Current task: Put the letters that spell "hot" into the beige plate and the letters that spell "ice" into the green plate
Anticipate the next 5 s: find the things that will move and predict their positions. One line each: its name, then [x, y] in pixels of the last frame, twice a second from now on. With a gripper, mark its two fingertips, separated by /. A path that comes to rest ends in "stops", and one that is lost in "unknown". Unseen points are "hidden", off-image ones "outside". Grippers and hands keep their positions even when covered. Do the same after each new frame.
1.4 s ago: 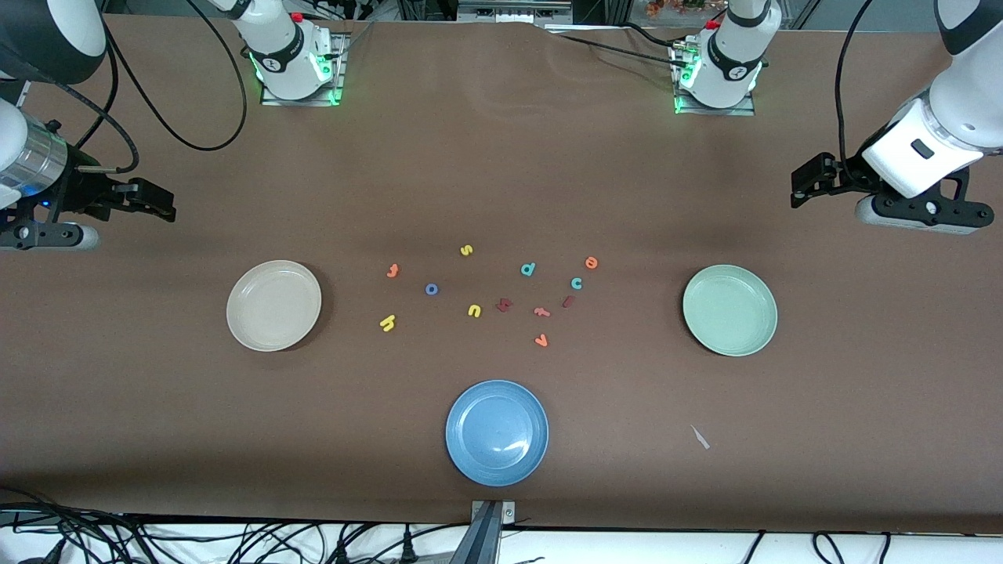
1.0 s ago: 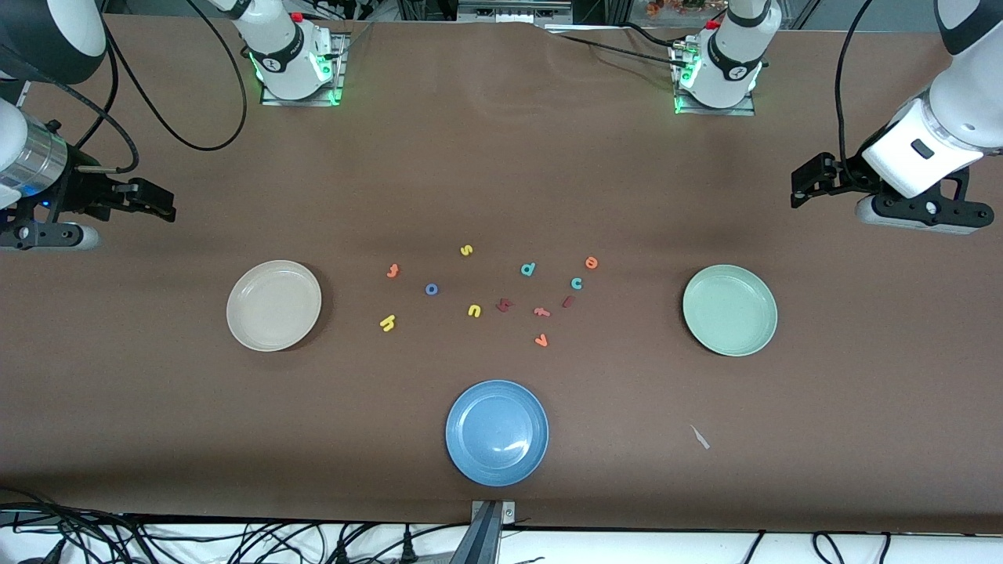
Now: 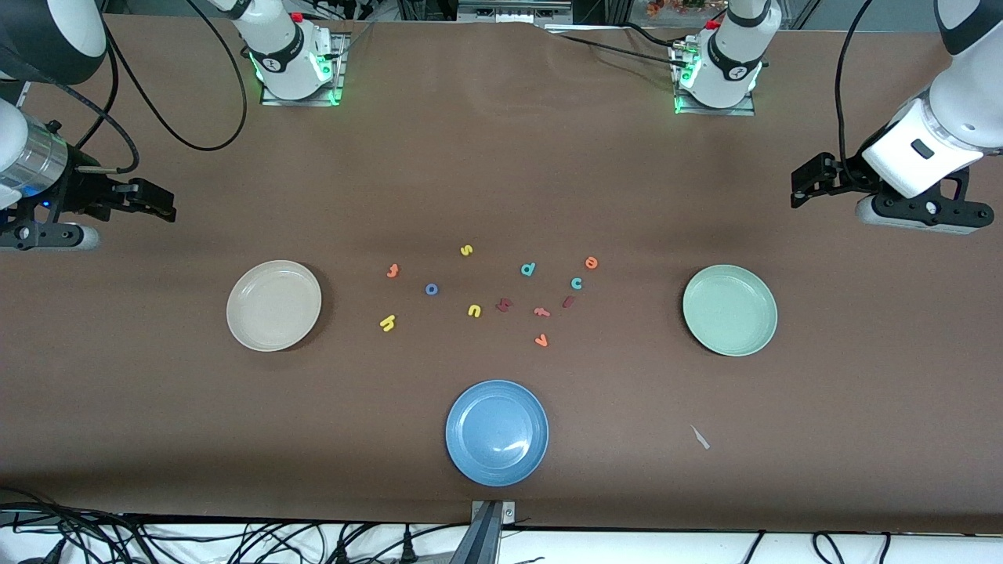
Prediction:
robot's left gripper: [794, 201]/[855, 209] [779, 198]/[839, 208] [743, 203]/[802, 216] [664, 242]/[714, 260] [591, 279]/[631, 299] [571, 283]/[600, 298] [568, 273]/[595, 288] [568, 272]/[590, 284] [569, 275]/[584, 283] [577, 280]/[580, 282] [611, 285]/[615, 287]
robot's right gripper: [112, 216]/[172, 217] [112, 216]/[172, 217] [123, 217]/[182, 217] [188, 233]/[243, 228] [250, 237]/[303, 239] [305, 243]/[352, 250] [341, 245]/[382, 257] [371, 243]/[408, 257] [374, 253]/[408, 266] [380, 260]/[408, 271] [381, 265]/[409, 276]

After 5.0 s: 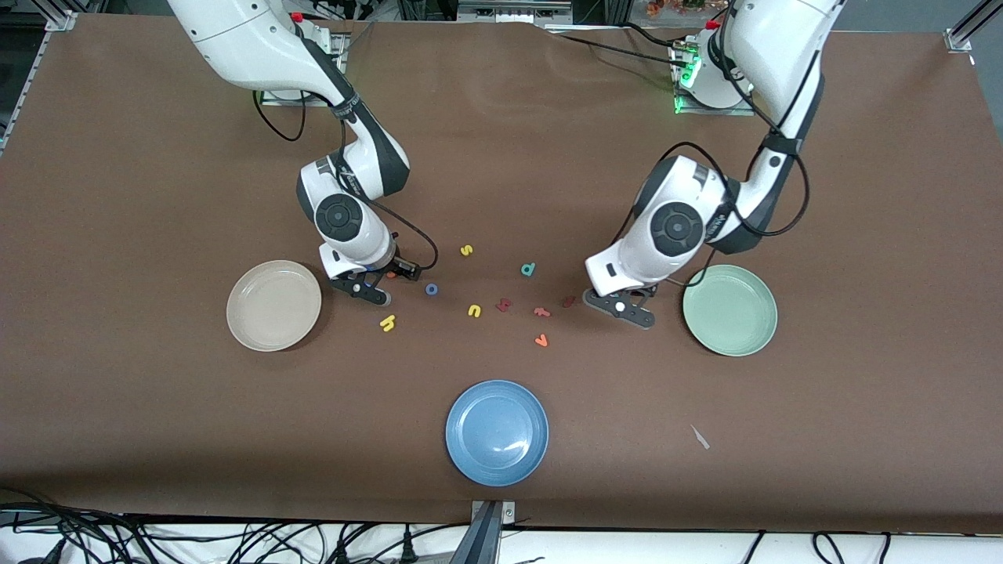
orange letter t: [392, 271] hidden hidden hidden hidden hidden hidden hidden hidden [265, 284] [265, 284]
robot's left gripper: [610, 285]/[613, 287] [692, 288]/[695, 289] [731, 288]/[745, 293] [713, 285]/[755, 300] [668, 283]/[708, 301] [599, 290]/[636, 311] [564, 286]/[595, 307] [560, 289]/[578, 301] [560, 289]/[576, 299] [568, 296]/[571, 298] [598, 303]/[601, 304]
robot's right gripper: [381, 265]/[409, 276] [388, 271]/[405, 277] [394, 273]/[401, 276] [347, 275]/[355, 275] [282, 286]/[290, 283] [256, 294]/[282, 278] [291, 280]/[333, 275] [346, 284]/[382, 300] [382, 292]/[411, 318] [378, 299]/[405, 325] [372, 303]/[398, 329]

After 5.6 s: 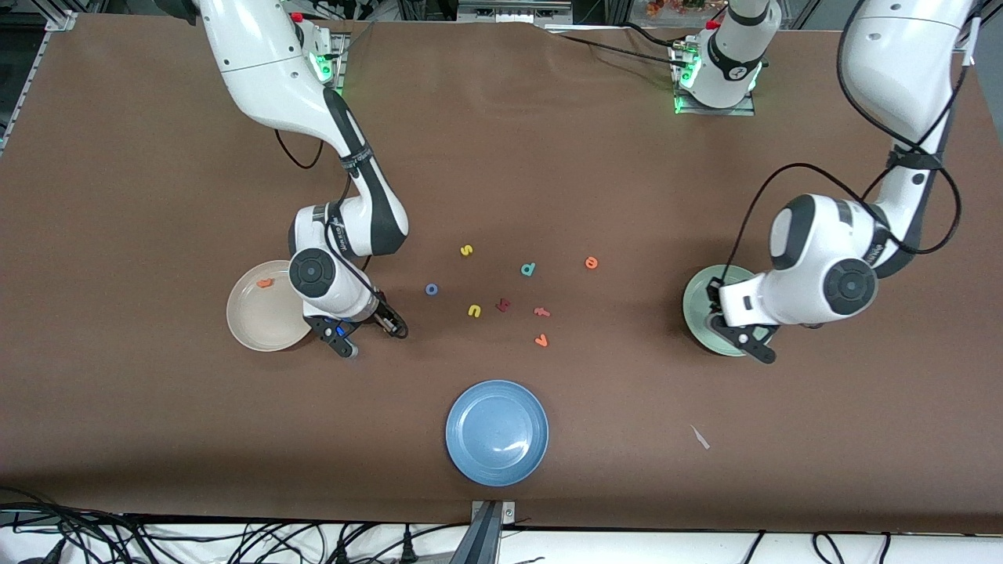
robot's left gripper: [713, 304]/[715, 306] [724, 285]/[727, 287] [711, 275]/[726, 285] [675, 258]/[709, 280] [613, 236]/[652, 252] [584, 238]/[623, 249] [583, 253]/[619, 263] [580, 251]/[612, 259] [582, 257]/[610, 265] [579, 256]/[604, 261] [582, 257]/[599, 260]
robot's right gripper: [377, 308]/[396, 326] [384, 315]/[391, 322] [367, 311]/[377, 315] [284, 312]/[295, 311] [276, 306]/[304, 300] [331, 288]/[373, 293] [370, 287]/[411, 294] [403, 288]/[443, 291] [418, 293]/[454, 294] [420, 295]/[451, 296] [415, 295]/[446, 296]

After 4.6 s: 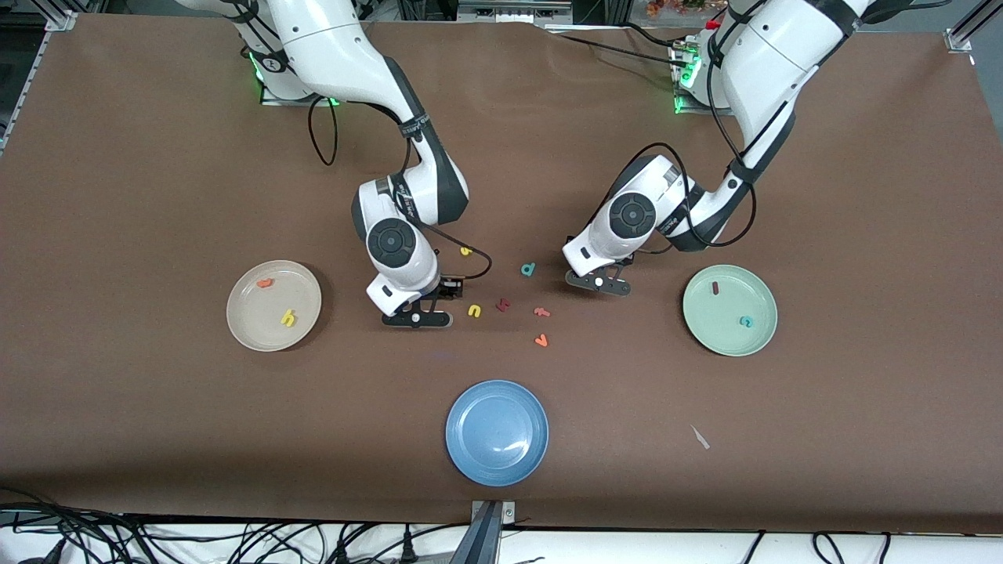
robot's left gripper: [579, 255]/[602, 260] [584, 258]/[598, 261] [585, 258]/[599, 261] [587, 262]/[597, 264] [624, 272]/[635, 275] [693, 289]/[703, 294] [705, 287]/[714, 292] [694, 281]/[718, 296] [701, 276]/[738, 300] [751, 244]/[796, 270] [771, 225]/[823, 252]
robot's right gripper: [419, 295]/[450, 296] [415, 295]/[445, 295] [417, 292]/[444, 292] [420, 291]/[441, 292] [424, 292]/[437, 292] [425, 292]/[437, 292] [412, 293]/[424, 292] [342, 305]/[355, 302] [291, 311]/[303, 307] [284, 317]/[309, 308] [292, 313]/[333, 304]

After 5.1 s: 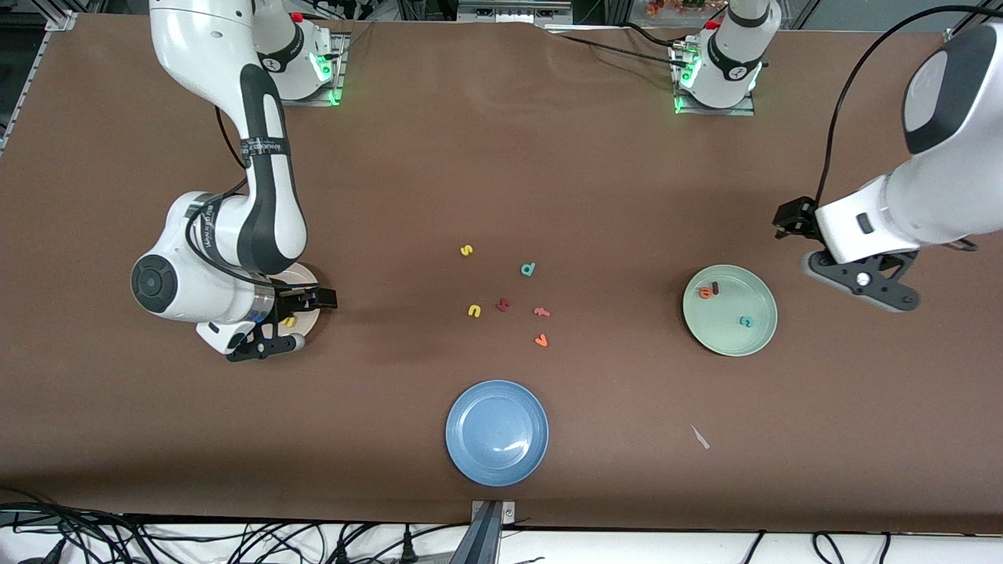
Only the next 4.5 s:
robot's left gripper: [781, 233]/[838, 258] [810, 216]/[870, 230] [801, 200]/[864, 212] [807, 180]/[870, 190] [810, 177]/[873, 187] [814, 176]/[876, 183] [813, 188]/[875, 194] stops
robot's right gripper: [293, 311]/[333, 303] [294, 305]/[338, 296] [245, 305]/[293, 293] [172, 259]/[231, 246] [110, 217]/[172, 209] [83, 194]/[148, 188] stops

